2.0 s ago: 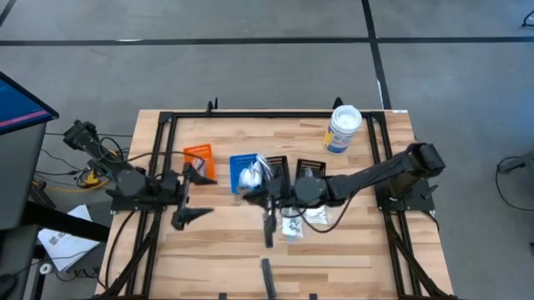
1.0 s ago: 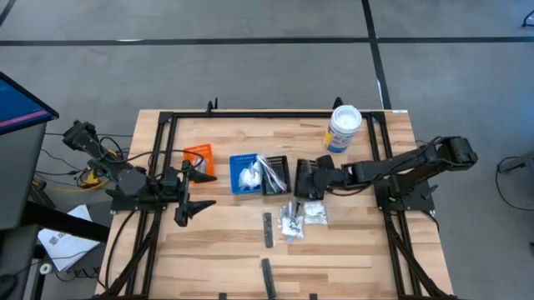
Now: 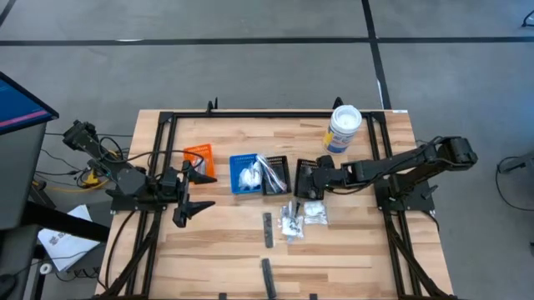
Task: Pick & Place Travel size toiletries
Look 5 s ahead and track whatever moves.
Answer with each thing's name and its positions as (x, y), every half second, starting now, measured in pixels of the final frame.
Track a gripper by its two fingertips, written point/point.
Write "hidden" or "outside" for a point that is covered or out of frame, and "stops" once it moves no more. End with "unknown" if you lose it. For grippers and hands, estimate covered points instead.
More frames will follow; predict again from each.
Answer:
robot's right gripper: (305, 179)/(307, 179) (304, 179)/(308, 178) (290, 180)/(293, 177) (288, 206)/(291, 201) (313, 231)/(316, 227) (330, 232)/(334, 228) (336, 221)/(340, 219) (327, 218)/(332, 216) stops

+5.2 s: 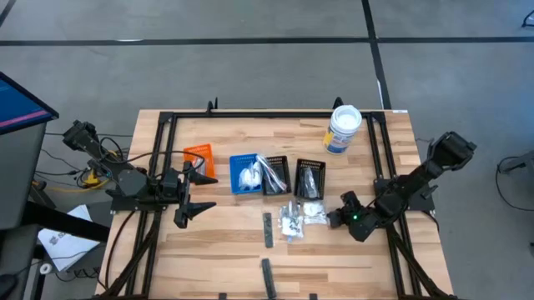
clear bag of white toiletries: (315, 212) (309, 208) (305, 202) (270, 181) (242, 169) (236, 174) (243, 176) (244, 173) (244, 172) (243, 172) (240, 173)
robot's left gripper: (219, 181)/(217, 203) (219, 181)/(217, 203) (221, 178)/(221, 199) (224, 176)/(225, 197) (223, 177)/(224, 198) (223, 180)/(223, 201) (223, 180)/(223, 201) (223, 180)/(222, 201) (223, 179)/(223, 200) (223, 179)/(223, 200) (223, 173)/(226, 193)
robot's right gripper: (327, 215)/(327, 215) (319, 220)/(319, 220) (312, 207)/(312, 207) (268, 182)/(268, 182) (239, 171)/(239, 171) (241, 176)/(241, 176) (249, 180)/(249, 180) (246, 172)/(246, 172) (247, 172)/(247, 172) (247, 169)/(247, 169) (239, 176)/(239, 176)

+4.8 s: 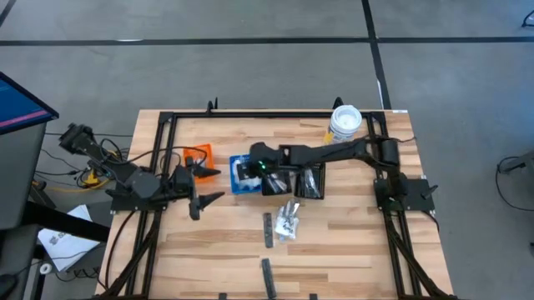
robot's left gripper: (222, 172)/(225, 192) (223, 174)/(226, 194) (223, 174)/(226, 194) (223, 174)/(226, 194) (223, 174)/(226, 194) (223, 174)/(226, 194) (223, 173)/(226, 192) (228, 192)/(224, 212) (240, 212)/(234, 231) (246, 224)/(242, 236) (254, 235)/(254, 235)
robot's right gripper: (243, 173)/(243, 173) (237, 176)/(237, 176) (239, 182)/(244, 180) (241, 187)/(248, 179) (297, 194)/(304, 184) (309, 224)/(315, 213) (311, 232)/(314, 221) (303, 227)/(306, 216) (301, 229)/(304, 219) (300, 236)/(302, 228) (292, 235)/(293, 232)

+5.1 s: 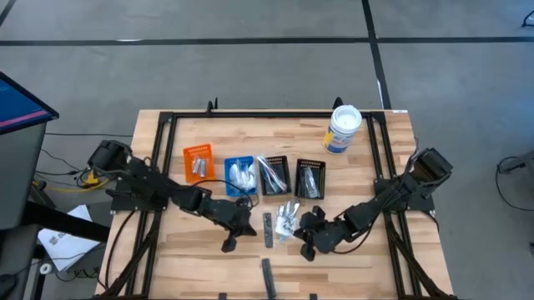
robot's left gripper: (256, 236)/(256, 236) (269, 236)/(269, 236) (276, 230)/(276, 230) (283, 228)/(283, 229) (280, 227)/(280, 227) (277, 233)/(277, 233) (264, 234)/(264, 234) (257, 230)/(257, 230) stops
robot's right gripper: (293, 235)/(293, 233) (295, 230)/(295, 230) (296, 224)/(296, 224) (296, 225)/(296, 225) (299, 232)/(299, 232) (292, 220)/(292, 220) (299, 210)/(299, 209) (299, 212)/(295, 205) (297, 213)/(291, 205) (295, 212)/(292, 207) (294, 212)/(294, 211)

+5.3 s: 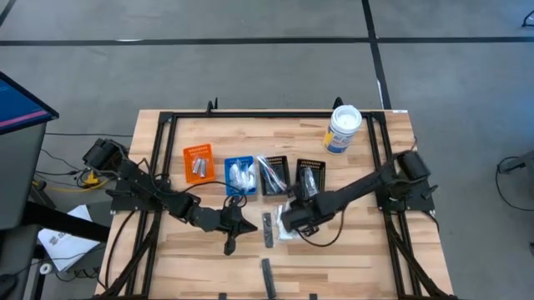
small clear bottle: hidden (275, 213) (261, 213) (248, 209) (237, 213) (232, 214) (232, 210) (232, 209) (229, 205) (228, 203) (223, 179)
robot's left gripper: (258, 229)/(258, 230) (258, 229)/(258, 229) (239, 227)/(239, 228) (225, 203)/(225, 208) (237, 200)/(235, 221) (238, 202)/(236, 217) (237, 208)/(237, 210) (237, 210)/(237, 211) (235, 202)/(235, 204) (231, 199)/(231, 201) (227, 176)/(228, 177)
robot's right gripper: (293, 209)/(292, 208) (277, 208)/(277, 207) (259, 226)/(259, 225) (245, 205)/(245, 204) (231, 219)/(231, 218) (229, 217)/(229, 216) (229, 216)/(228, 210) (231, 223)/(229, 203) (234, 221)/(232, 200) (236, 210)/(236, 191) (252, 189)/(253, 172)

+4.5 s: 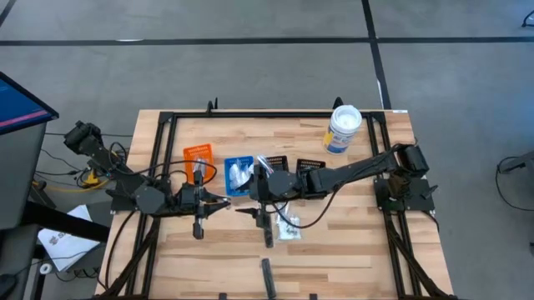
small clear bottle: (228, 203) (223, 179) (213, 158) (207, 162) (201, 167) stops
robot's left gripper: (231, 199)/(231, 201) (227, 176)/(228, 177) (216, 148)/(217, 149) (204, 157)/(205, 157) (202, 159)/(206, 159) (204, 151)/(210, 152) (213, 149)/(217, 152) (227, 167)/(230, 172) (240, 194)/(240, 200) (249, 217)/(248, 224) (252, 225)/(251, 232)
robot's right gripper: (236, 210)/(236, 191) (252, 189)/(253, 172) (279, 165)/(279, 146) (282, 172)/(281, 152) (282, 175)/(281, 155) (283, 178)/(281, 158) (286, 195)/(281, 174) (293, 217)/(285, 196) (307, 251)/(294, 230) (297, 268)/(284, 248) (294, 279)/(288, 260)

